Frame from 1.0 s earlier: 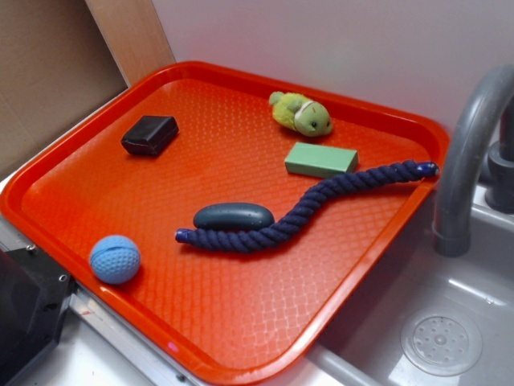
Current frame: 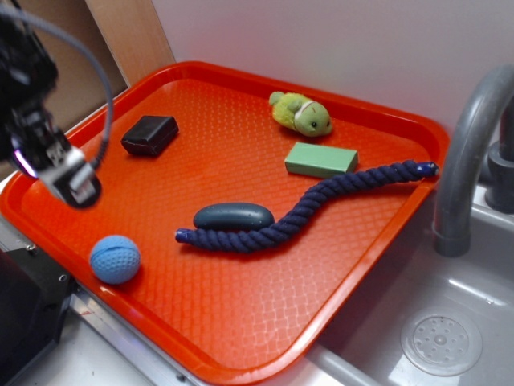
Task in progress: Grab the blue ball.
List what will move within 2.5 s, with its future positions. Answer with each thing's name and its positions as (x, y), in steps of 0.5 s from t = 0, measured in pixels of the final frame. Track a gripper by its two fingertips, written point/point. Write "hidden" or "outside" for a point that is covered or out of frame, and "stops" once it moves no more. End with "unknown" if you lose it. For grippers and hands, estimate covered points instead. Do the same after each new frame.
robot's right gripper: (51, 162)/(84, 184) (99, 226)/(124, 258) (126, 255)/(141, 283) (76, 212)/(92, 236) outside/(6, 60) outside

